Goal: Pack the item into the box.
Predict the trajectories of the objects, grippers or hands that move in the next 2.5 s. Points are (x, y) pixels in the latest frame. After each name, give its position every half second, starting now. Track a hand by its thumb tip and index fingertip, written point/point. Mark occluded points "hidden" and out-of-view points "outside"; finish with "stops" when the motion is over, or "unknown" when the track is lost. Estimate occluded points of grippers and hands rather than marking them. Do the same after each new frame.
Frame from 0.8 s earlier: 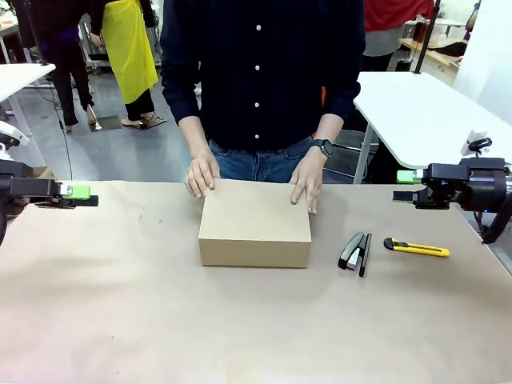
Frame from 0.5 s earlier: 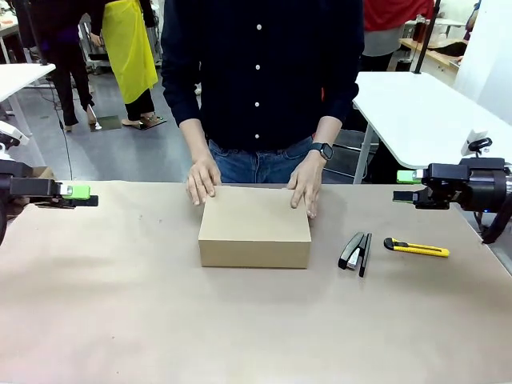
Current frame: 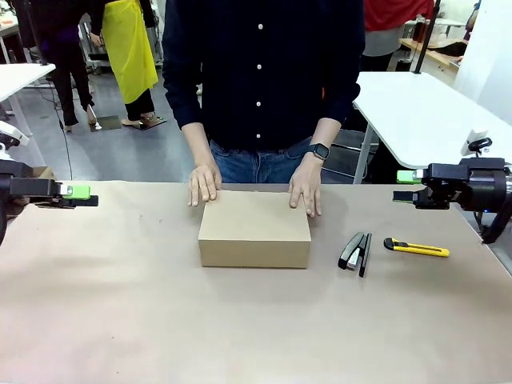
hand on the left: (219, 189)/(214, 199) (222, 190)/(212, 199) (209, 186)/(202, 196) (203, 186)/(197, 197) (200, 187)/(195, 199) (198, 189)/(194, 201)

